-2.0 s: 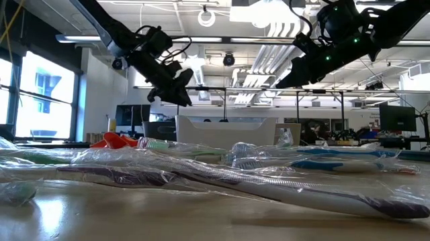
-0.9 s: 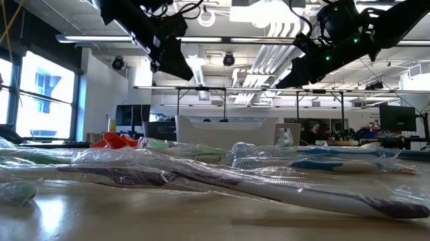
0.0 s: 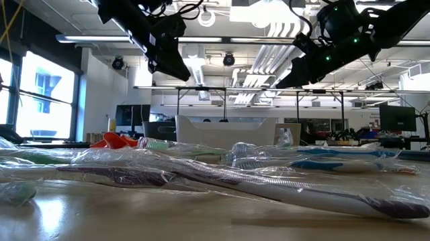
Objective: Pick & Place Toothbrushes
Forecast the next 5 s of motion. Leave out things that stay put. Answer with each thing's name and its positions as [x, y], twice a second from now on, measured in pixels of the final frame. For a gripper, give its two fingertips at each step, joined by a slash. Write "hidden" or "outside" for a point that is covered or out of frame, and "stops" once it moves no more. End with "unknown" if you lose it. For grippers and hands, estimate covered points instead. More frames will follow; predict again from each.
robot's left gripper: [188, 80]/[190, 77] [189, 73]/[191, 70] [173, 65]/[174, 62] [150, 46]/[150, 42] [149, 45]/[149, 41] [149, 46]/[149, 41] [148, 47]/[148, 43] [142, 63]/[141, 59] [120, 91]/[122, 86] [94, 113]/[99, 108] [67, 136]/[73, 134]
robot's right gripper: [277, 87]/[277, 87] [277, 87]/[277, 87] [277, 87]/[277, 87] [277, 87]/[277, 87] [277, 86]/[277, 86] [275, 80]/[275, 80] [273, 79]/[273, 79] [273, 79]/[273, 79] [272, 76]/[272, 76] [269, 58]/[269, 58] [269, 59]/[269, 60]

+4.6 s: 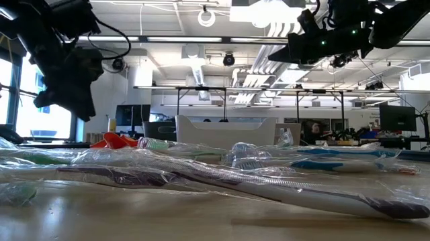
wrapped red and white toothbrush: hidden hidden hidden hidden hidden hidden [47, 134] [99, 88] [176, 42] [194, 46] [213, 58]
robot's left gripper: [87, 120]/[92, 116] [63, 139]/[69, 138] [54, 148]/[60, 148] [58, 156]/[63, 156] [57, 157]/[62, 157] [55, 157]/[56, 157] [52, 131]/[53, 131] [101, 88]/[102, 88] [176, 45]/[176, 45] [194, 50]/[194, 50] [215, 66]/[215, 66]

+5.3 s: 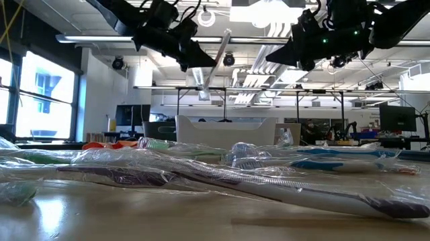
wrapped red and white toothbrush: [216, 62] [222, 59] [223, 59] [224, 59] [224, 59] [225, 59] [225, 59] [225, 59] [225, 62] [229, 69] [244, 74]
robot's left gripper: [216, 65]/[216, 65] [223, 64]/[223, 64] [223, 65]/[223, 65] [224, 65]/[224, 64] [224, 65]/[224, 65] [225, 64]/[225, 63] [225, 65]/[225, 64] [225, 67]/[225, 63] [225, 67]/[225, 62] [215, 74]/[215, 69] [203, 73]/[204, 69]
robot's right gripper: [266, 58]/[266, 58] [251, 60]/[253, 65] [234, 54]/[235, 60] [226, 51]/[227, 56] [226, 50]/[227, 54] [227, 51]/[227, 52] [227, 52]/[227, 52] [227, 52]/[227, 53] [227, 57]/[227, 57] [229, 66]/[229, 66] [244, 67]/[244, 67]

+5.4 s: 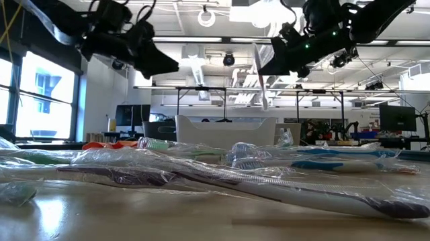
wrapped red and white toothbrush: [260, 76] [264, 99] [264, 112] hidden hidden hidden hidden hidden hidden hidden hidden
robot's left gripper: [178, 70]/[178, 65] [169, 62]/[168, 57] [169, 64]/[168, 59] [168, 65]/[168, 60] [168, 67]/[167, 62] [167, 68]/[167, 62] [167, 68]/[167, 62] [167, 70]/[166, 64] [162, 82]/[164, 78] [158, 85]/[161, 82] [158, 85]/[162, 82]
robot's right gripper: [260, 73]/[260, 73] [264, 103]/[264, 103] [268, 117]/[268, 117] [267, 112]/[272, 115] [271, 59]/[273, 64] [281, 47]/[282, 53] [290, 62]/[291, 68] [320, 89]/[321, 94] [349, 104]/[354, 109] [332, 102]/[338, 106] [301, 79]/[305, 84]

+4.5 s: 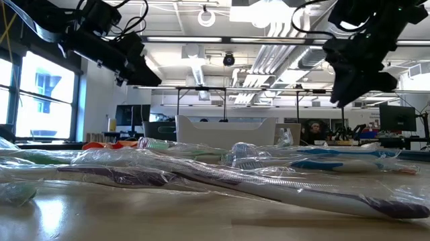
robot's right gripper: [332, 102]/[338, 106] [301, 79]/[305, 84] [301, 80]/[305, 84] [301, 80]/[305, 85] [301, 80]/[305, 85] [301, 80]/[305, 85] [302, 80]/[305, 85] [301, 80]/[305, 85] [306, 85]/[312, 91] [322, 118]/[331, 122] [323, 143]/[333, 144]

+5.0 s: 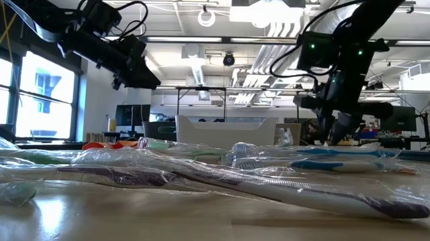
wrapped purple and white toothbrush: [329, 147] [329, 147] [329, 147] [330, 148] [331, 148] [325, 145] [315, 132] [310, 116] [299, 104] [287, 97] [284, 106]
wrapped blue and white toothbrush: [262, 149] [262, 149] [262, 149] [262, 149] [262, 149] [262, 148] [270, 148] [279, 150] [276, 153] stops
robot's right gripper: [323, 143]/[333, 144] [320, 144]/[329, 145] [325, 146]/[335, 147] [327, 148]/[336, 148] [331, 147]/[331, 147] [318, 143]/[318, 143] [303, 115]/[303, 115] [301, 88]/[301, 88] [290, 72]/[290, 72] [288, 64]/[288, 64] [285, 65]/[285, 65]

